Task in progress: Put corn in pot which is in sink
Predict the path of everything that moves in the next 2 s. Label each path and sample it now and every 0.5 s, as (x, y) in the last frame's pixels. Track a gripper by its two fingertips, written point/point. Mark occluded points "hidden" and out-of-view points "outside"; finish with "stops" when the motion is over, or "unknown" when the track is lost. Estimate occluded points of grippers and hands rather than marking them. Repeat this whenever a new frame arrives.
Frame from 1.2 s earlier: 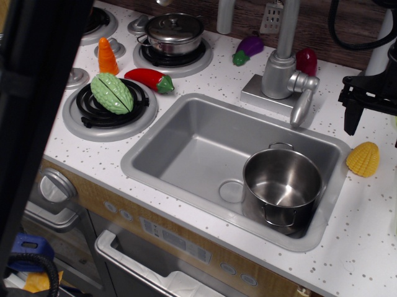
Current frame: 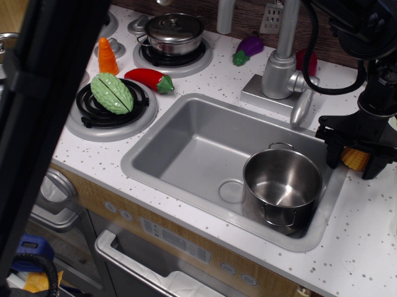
yellow toy corn: (357, 155) (347, 152) (337, 149) (315, 151) (285, 156)
black robot gripper: (332, 167)/(367, 179) (321, 164)/(358, 176) (311, 161)/(348, 174) (289, 164)/(327, 176) (261, 170)/(298, 181)

